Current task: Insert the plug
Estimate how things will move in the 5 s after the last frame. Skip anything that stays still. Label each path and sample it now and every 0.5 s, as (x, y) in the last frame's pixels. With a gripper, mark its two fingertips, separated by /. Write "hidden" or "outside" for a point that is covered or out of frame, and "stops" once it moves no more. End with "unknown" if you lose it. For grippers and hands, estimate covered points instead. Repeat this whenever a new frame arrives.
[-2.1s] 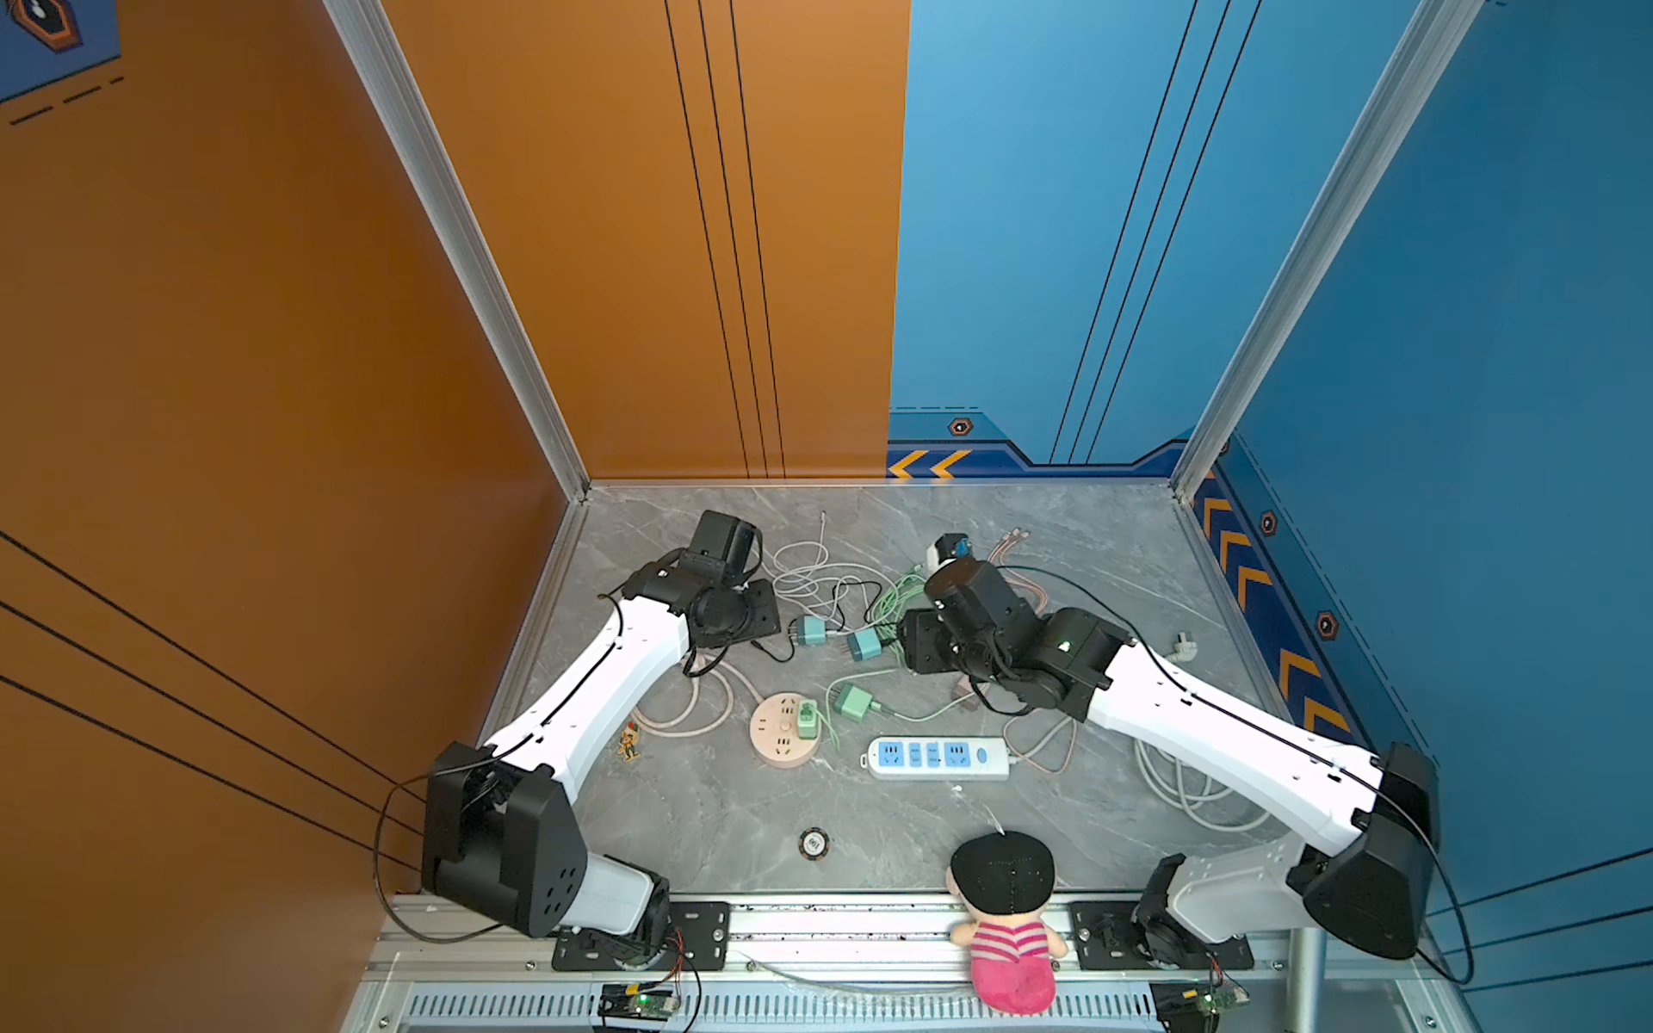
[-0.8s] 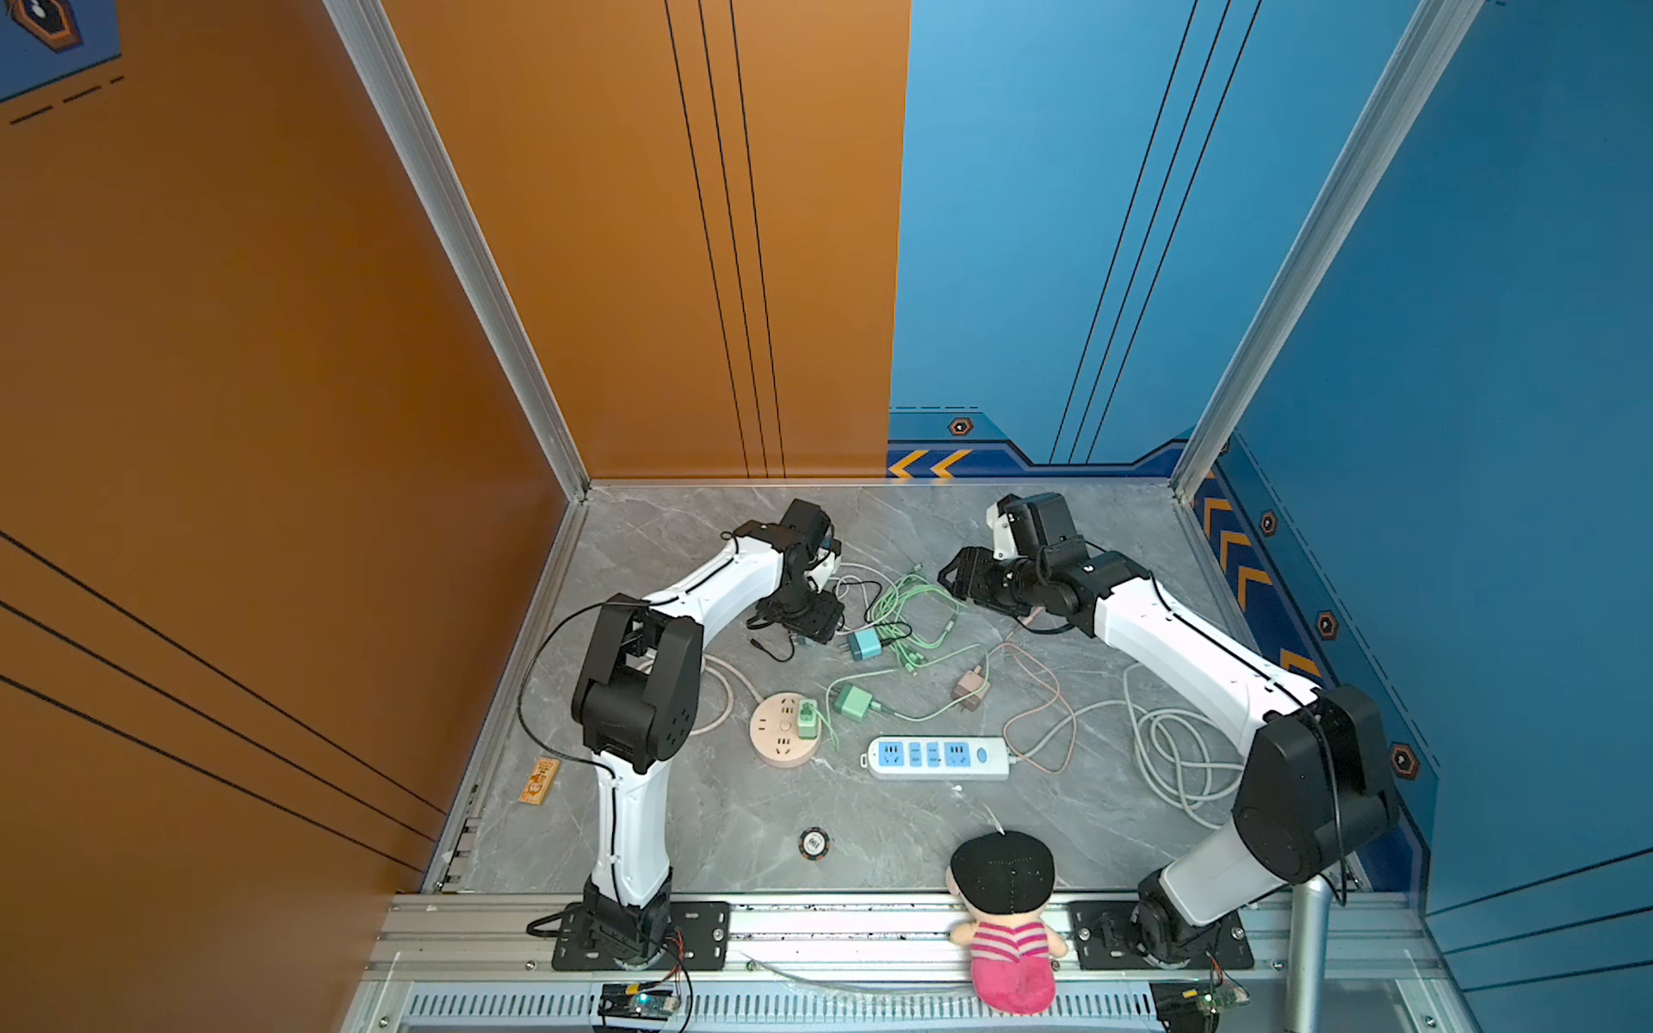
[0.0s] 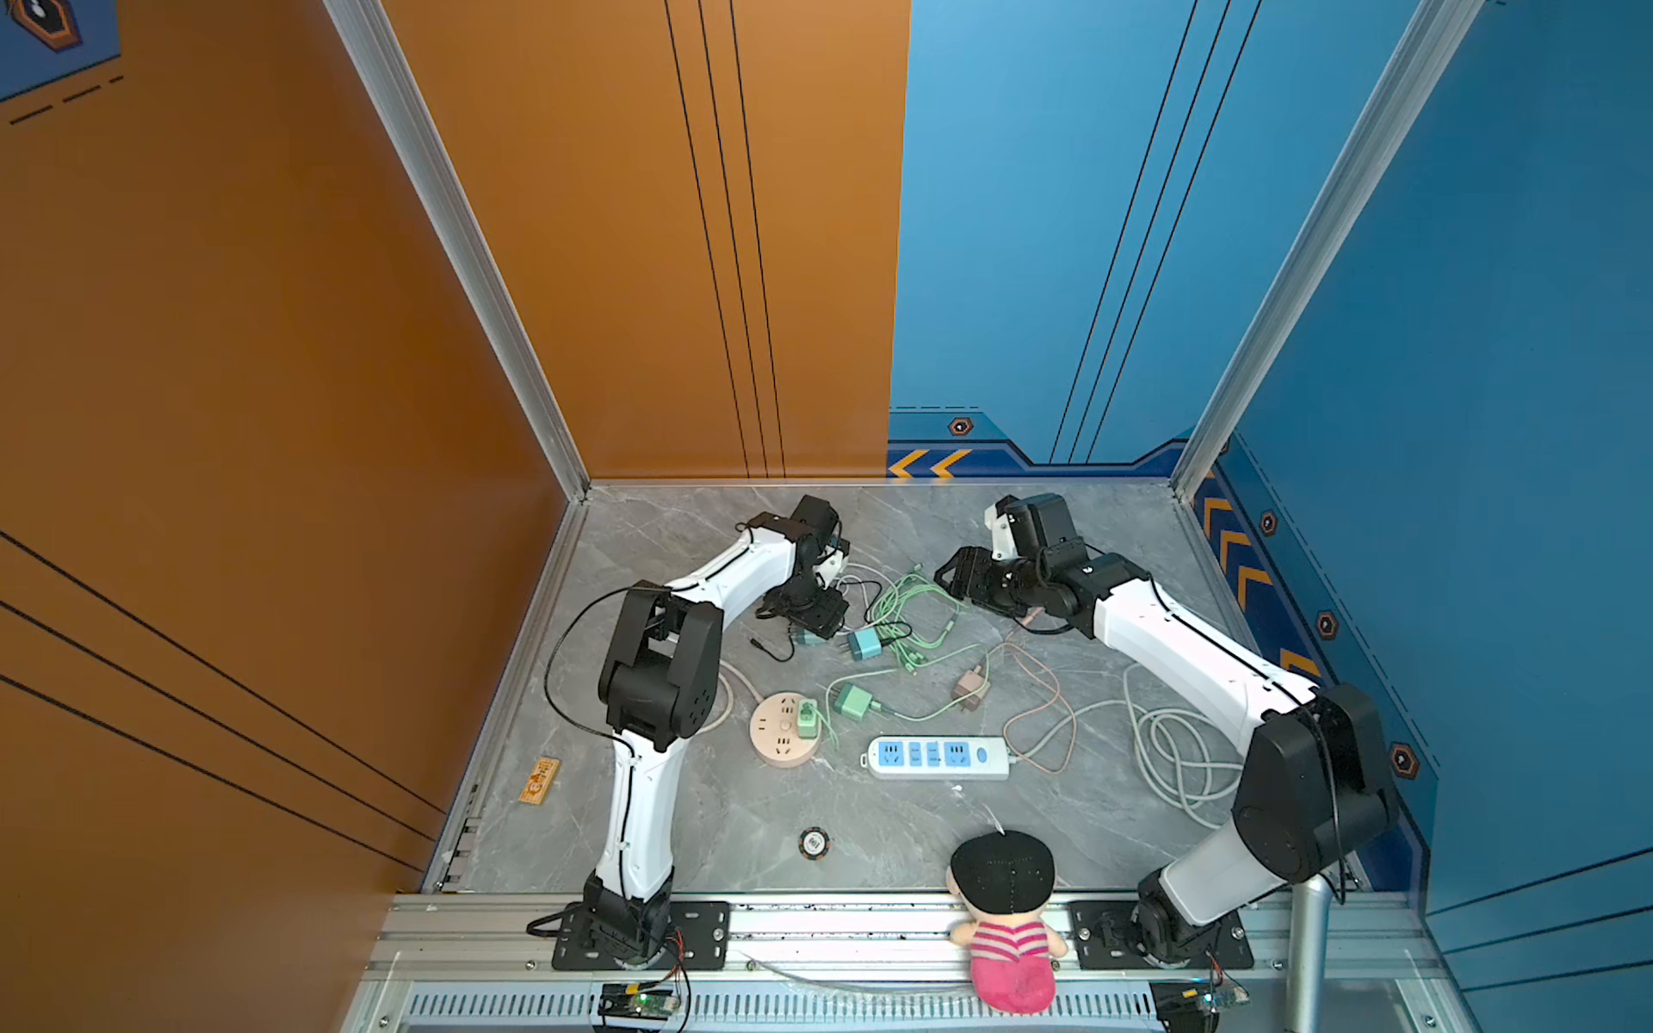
robot's right gripper: (937, 576)/(967, 589) (937, 579)/(967, 592) (934, 586)/(964, 599) (932, 594)/(962, 607) (928, 595)/(958, 608) (927, 595)/(957, 608) (926, 594)/(956, 608) (890, 592)/(919, 603) (839, 594)/(866, 602) (824, 602)/(847, 609) (821, 600)/(831, 606)

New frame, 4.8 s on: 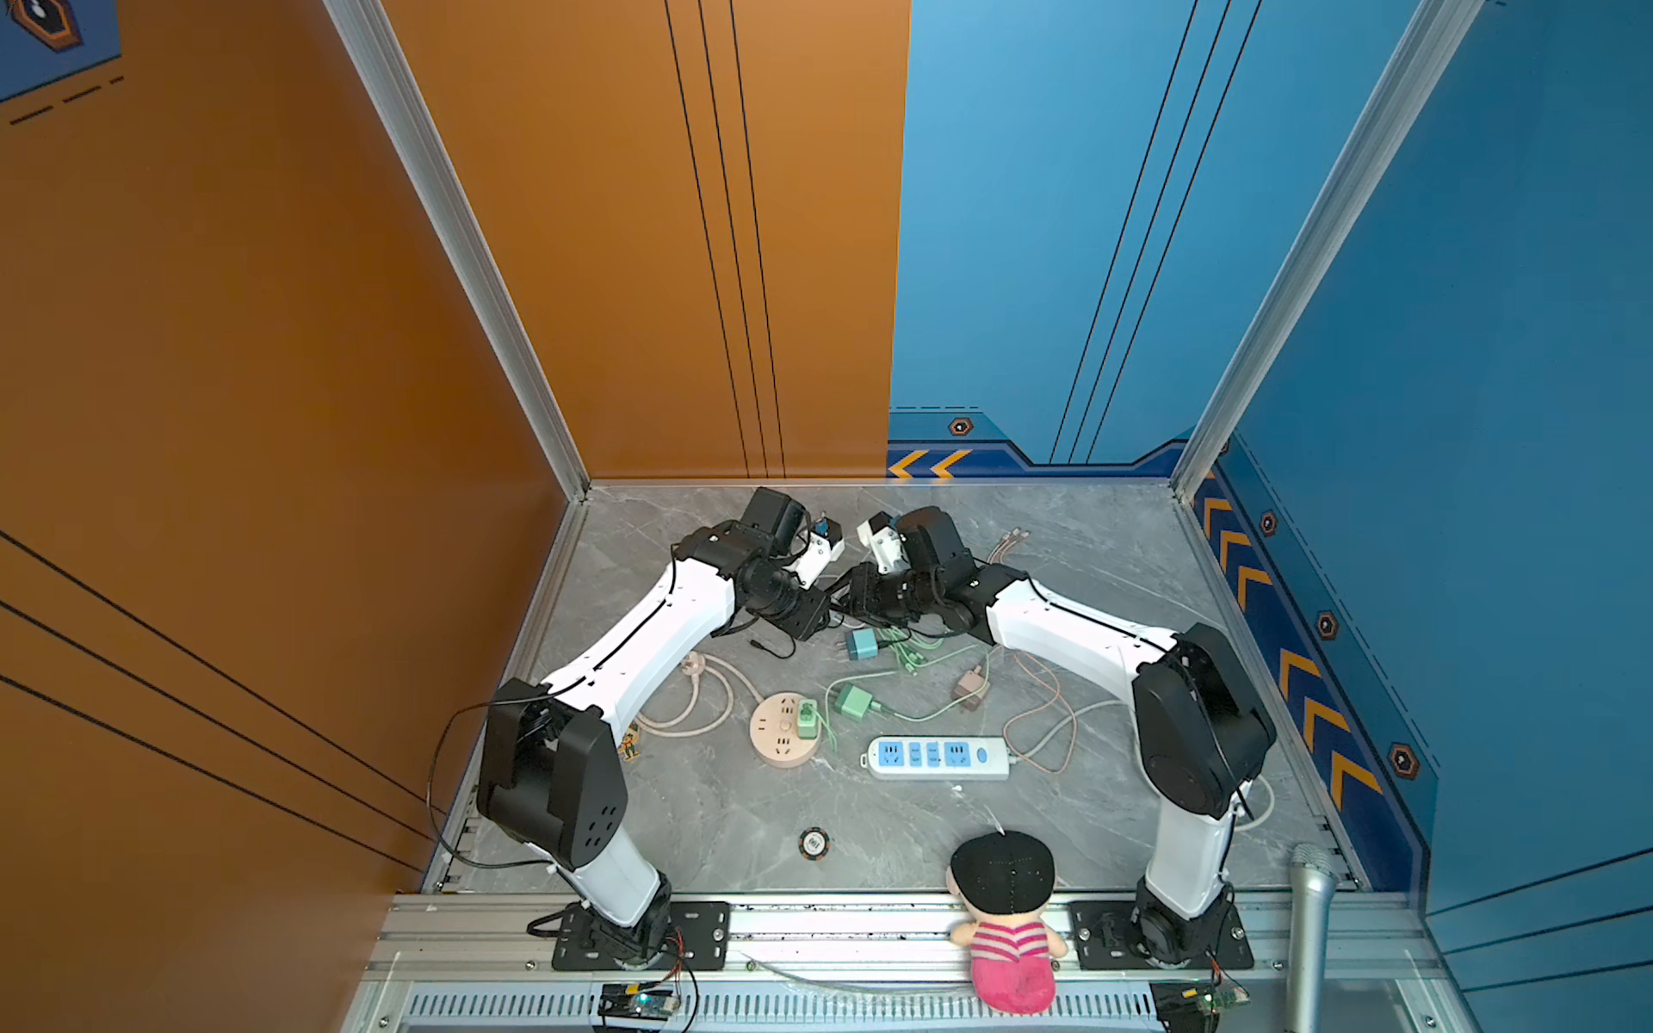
teal charger plug with white cable: hidden hidden (824, 594) (824, 609) (824, 627) (827, 635) (823, 622) (805, 603) (799, 591) stops
robot's left gripper: (806, 611)/(828, 624) (797, 605)/(834, 625) (764, 598)/(797, 609) (790, 607)/(806, 614) (807, 628)/(821, 637) (814, 633)/(821, 638) (810, 631)/(817, 636) (792, 615)/(801, 618) (782, 599)/(791, 602) (786, 597)/(796, 601) (796, 599)/(804, 603)
robot's right gripper: (819, 600)/(833, 606) (822, 601)/(831, 606) (839, 585)/(846, 586) (822, 613)/(825, 610) (821, 626)/(823, 623) (826, 609)/(825, 607) (828, 564)/(827, 564) (849, 588)/(852, 588) (848, 623)/(854, 616) (824, 602)/(822, 596) (813, 606)/(810, 600)

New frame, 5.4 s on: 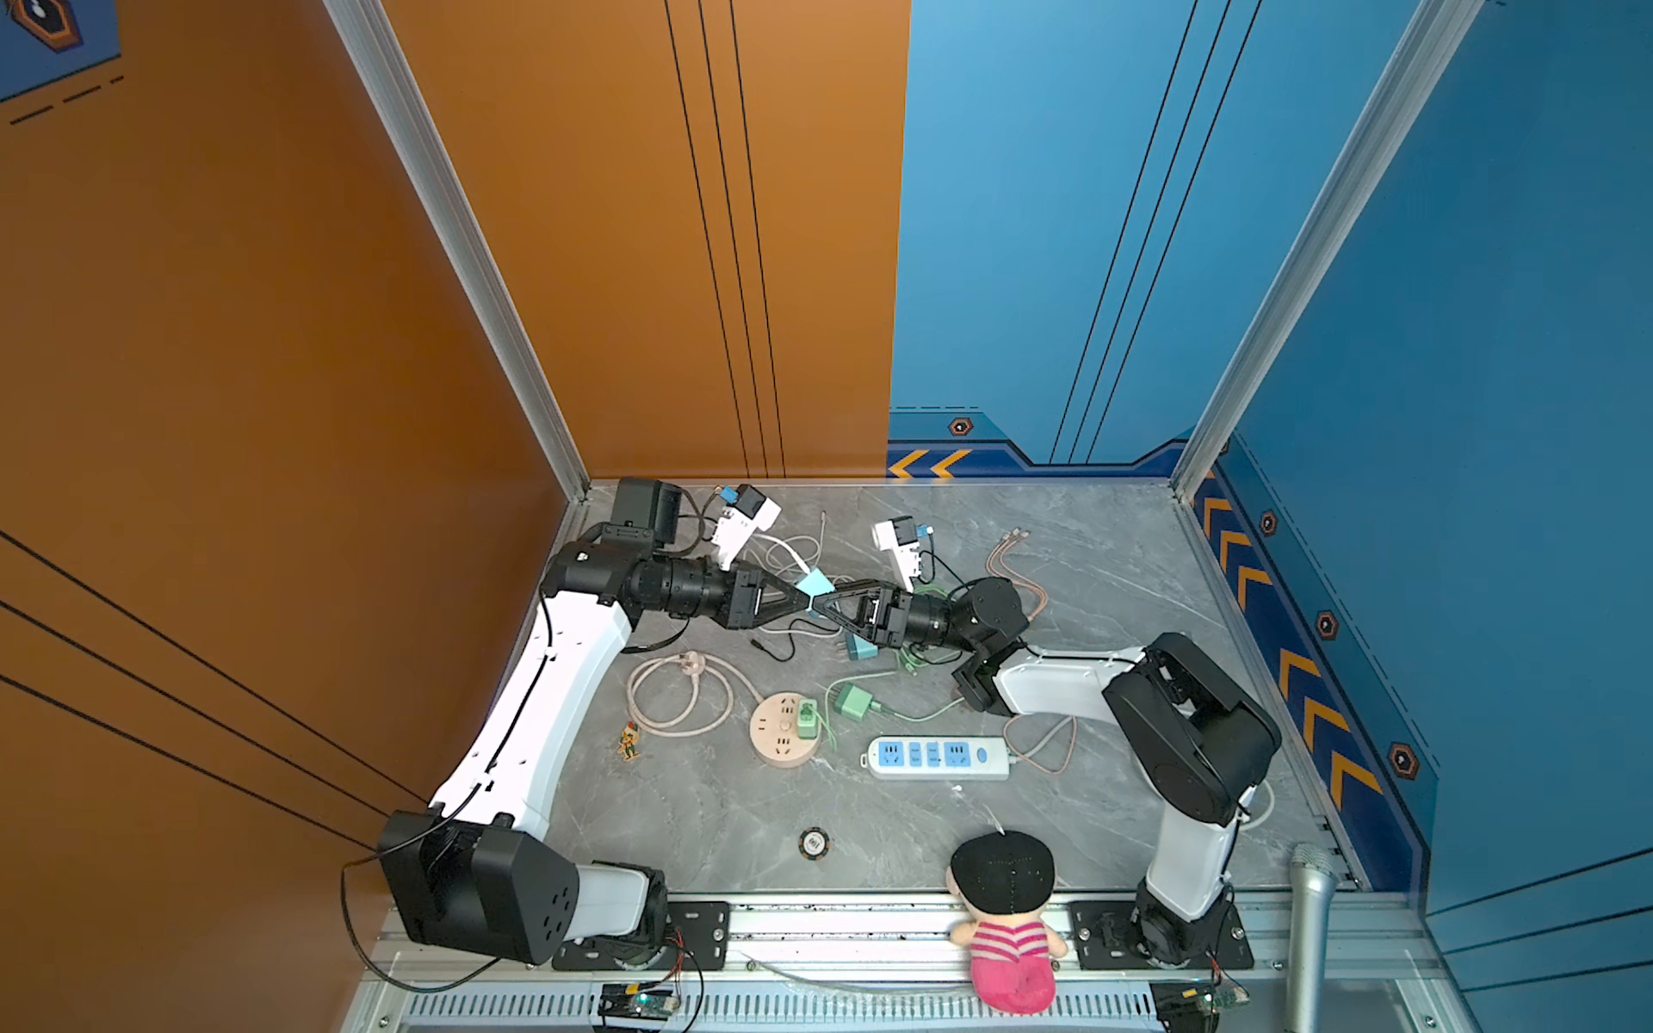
teal charger plug with white cable: (816, 589) (814, 591) (785, 612) (790, 617) (808, 604) (809, 610) (807, 618) (804, 622) (803, 622) (816, 618) (780, 623)
robot's right gripper: (814, 600)/(812, 598) (812, 604)/(810, 602) (797, 621)/(795, 619) (805, 624)/(802, 621) (817, 610)/(815, 608) (811, 625)/(809, 622) (810, 628)/(808, 625) (806, 636)/(804, 633) (805, 637)/(803, 634) (817, 633)/(819, 627) (857, 643)/(866, 637)

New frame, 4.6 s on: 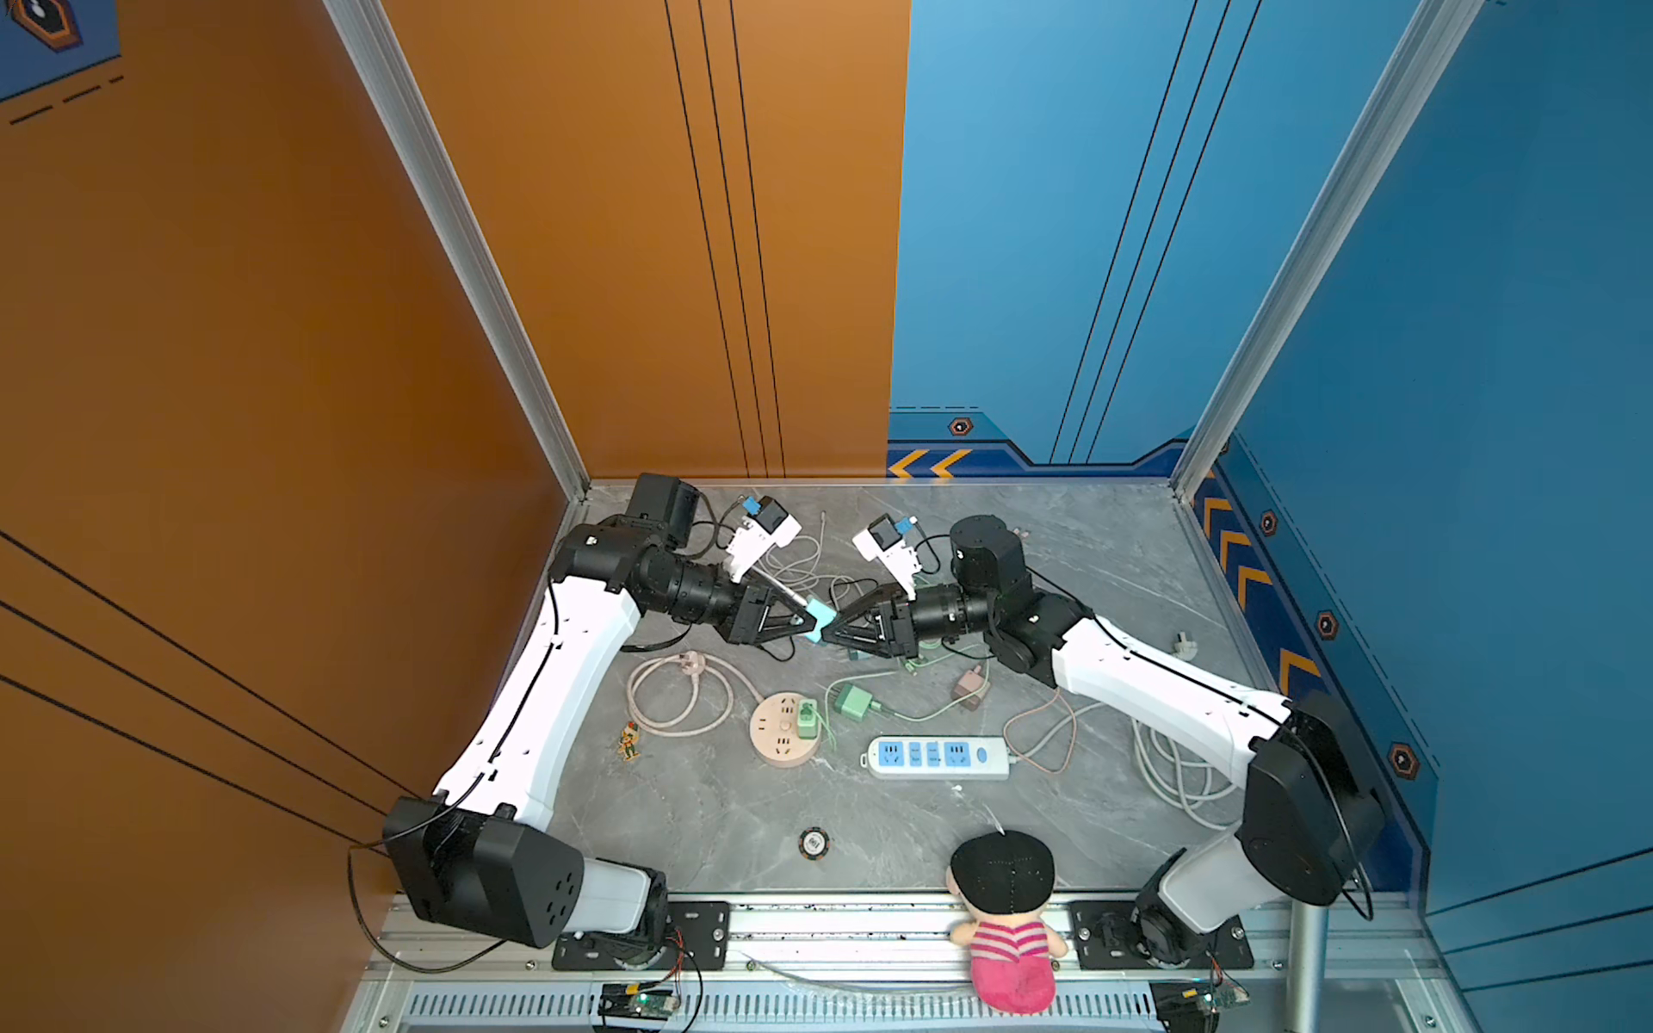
teal charger plug with white cable: (819, 617) (777, 628) (762, 651) hidden hidden hidden hidden hidden hidden hidden hidden
robot's left gripper: (800, 616)/(809, 622) (765, 612)/(777, 615) (750, 647)/(767, 651) (732, 688)/(750, 692) (729, 703)/(747, 706) (740, 702)/(758, 705) stops
robot's right gripper: (827, 632)/(831, 624) (859, 642)/(869, 636) (924, 607)/(949, 601) (972, 615)/(1004, 611) (974, 618)/(1006, 614) (977, 621)/(1012, 617) (987, 618)/(1026, 610) stops

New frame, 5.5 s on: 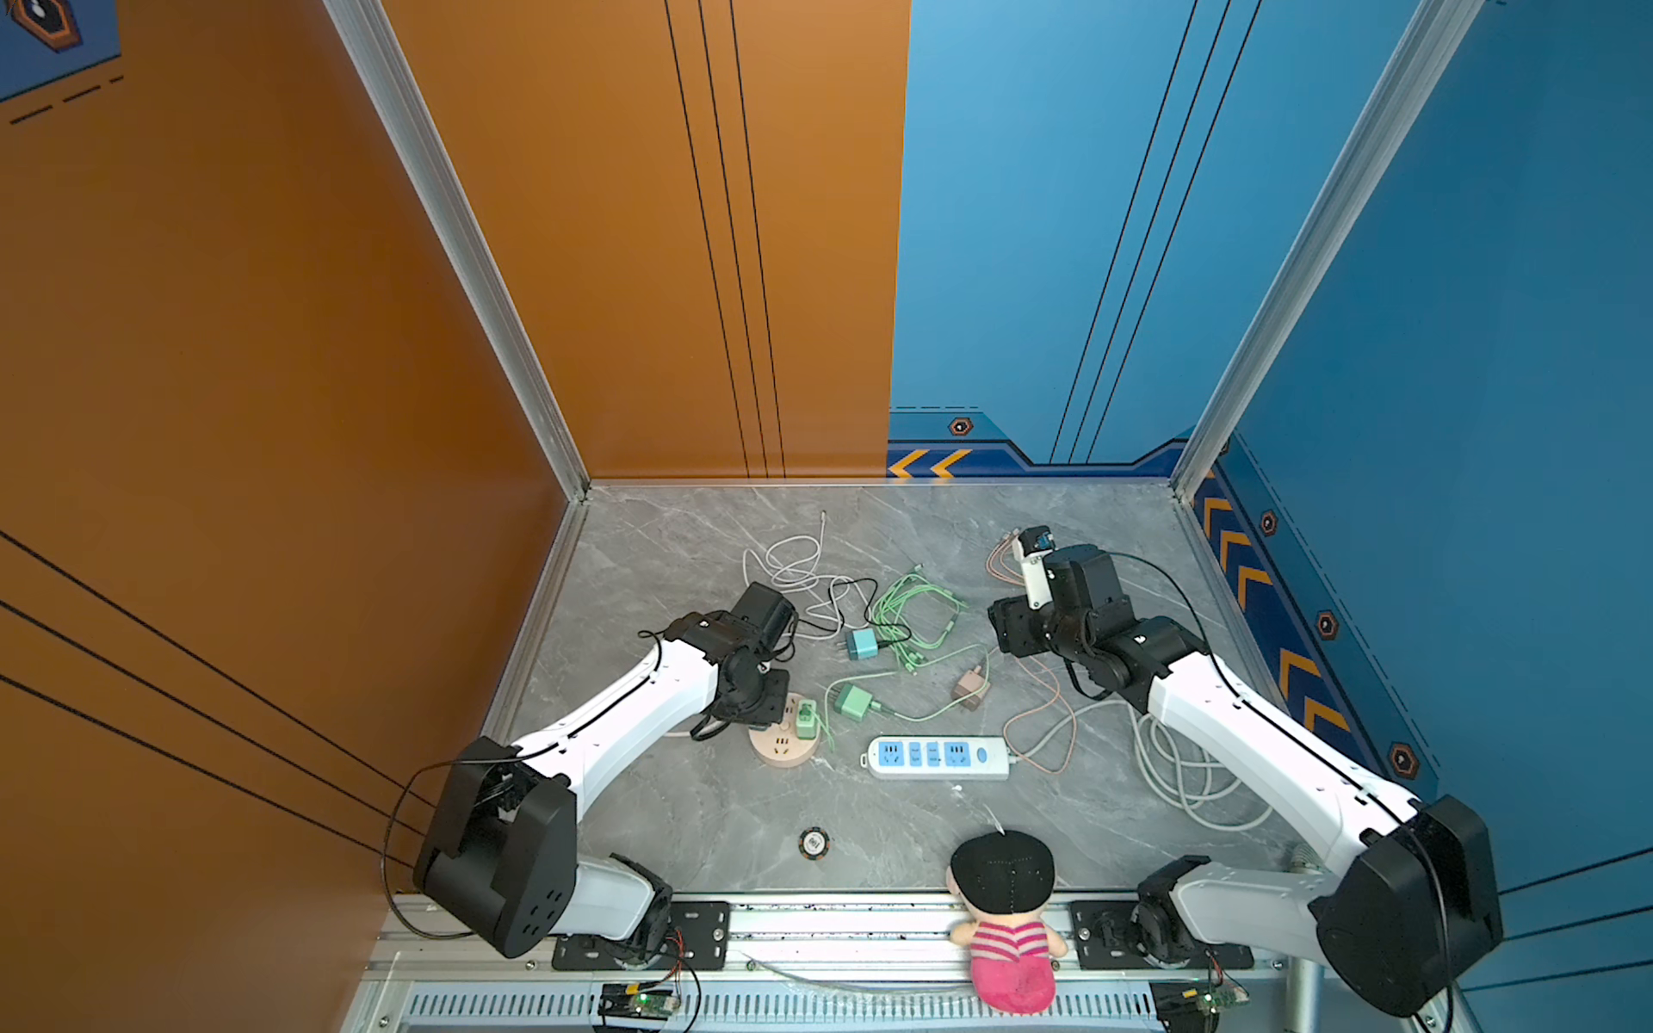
robot's left gripper: (751, 712)/(769, 714) (752, 721)/(769, 722) (753, 723)/(771, 724) (754, 725)/(772, 726) (754, 722)/(773, 723) (748, 722)/(787, 725) (734, 732)/(791, 737) (781, 690)/(830, 693) (858, 677)/(888, 684) (860, 696)/(885, 703) (833, 692)/(878, 699)

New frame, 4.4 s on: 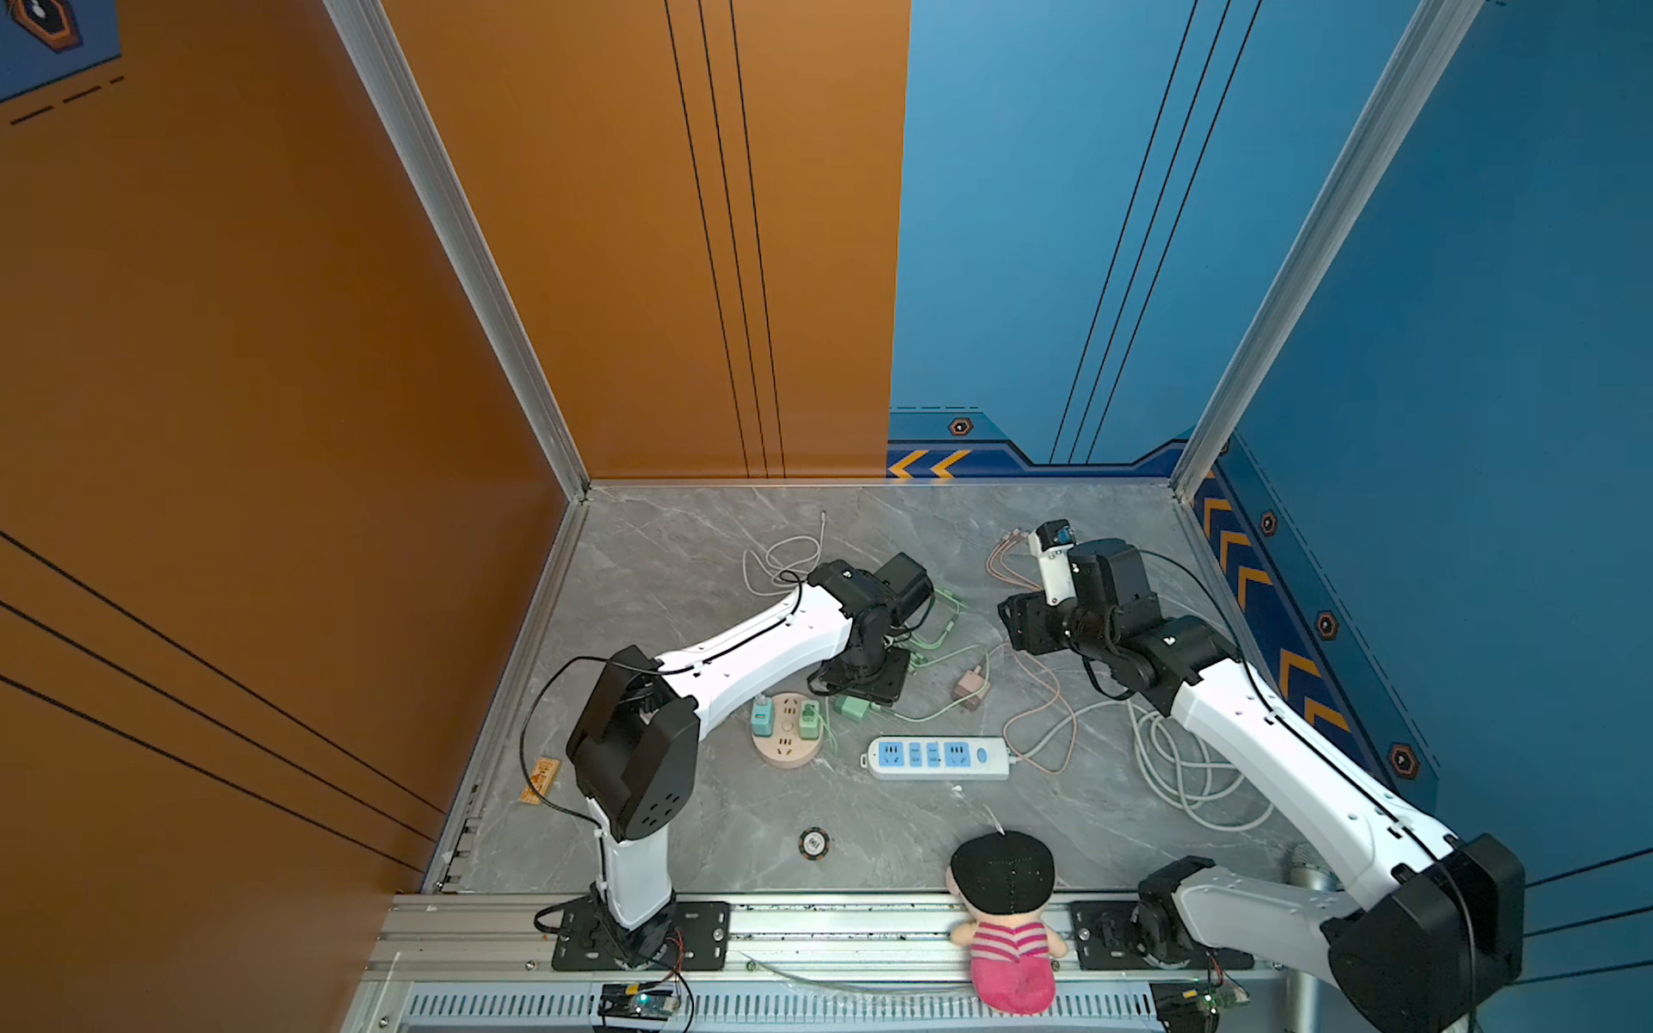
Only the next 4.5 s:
robot's left gripper: (860, 693)/(887, 700) (836, 691)/(881, 700) (835, 697)/(879, 701) (844, 657)/(885, 661) (852, 646)/(874, 654) (878, 688)/(906, 711) (840, 695)/(875, 716) (838, 703)/(869, 721) (852, 708)/(878, 723) (860, 703)/(886, 715)

